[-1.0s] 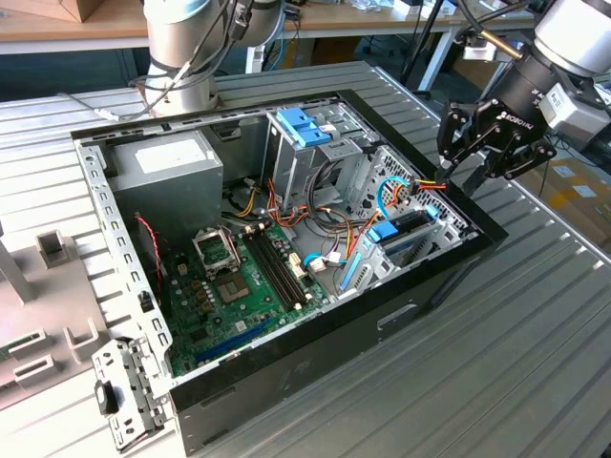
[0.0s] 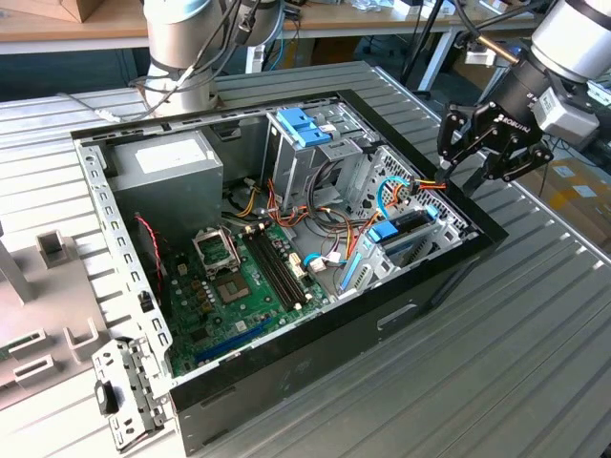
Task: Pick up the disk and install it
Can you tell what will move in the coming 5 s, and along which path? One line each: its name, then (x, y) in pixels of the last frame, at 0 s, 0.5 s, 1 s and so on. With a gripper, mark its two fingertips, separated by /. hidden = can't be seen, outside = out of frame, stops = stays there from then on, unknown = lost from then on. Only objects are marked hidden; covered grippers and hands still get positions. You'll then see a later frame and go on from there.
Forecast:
gripper: (442, 177)/(468, 187) (441, 174)/(466, 184) (440, 175)/(466, 185) (440, 177)/(465, 187) (439, 178)/(465, 187) (439, 178)/(465, 187) (439, 178)/(464, 187) (448, 182)/(455, 185) stops

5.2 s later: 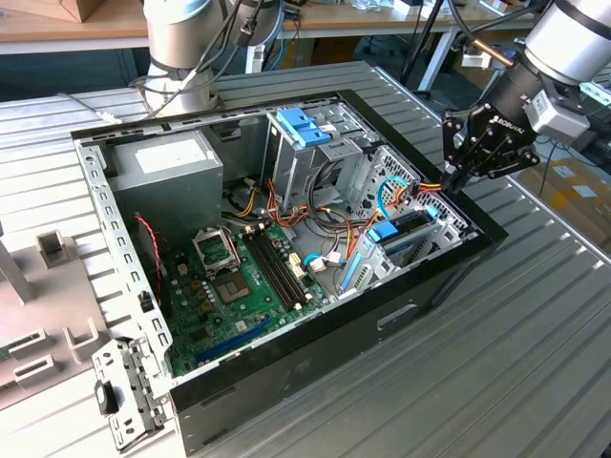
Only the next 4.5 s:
multicolored power cable with black connector: (403, 194) (398, 196) (394, 199) (388, 201) (384, 201) stops
gripper: (448, 181)/(455, 183) (442, 183)/(449, 185) (436, 185)/(443, 188) (424, 189)/(431, 192) (420, 191)/(427, 194) stops

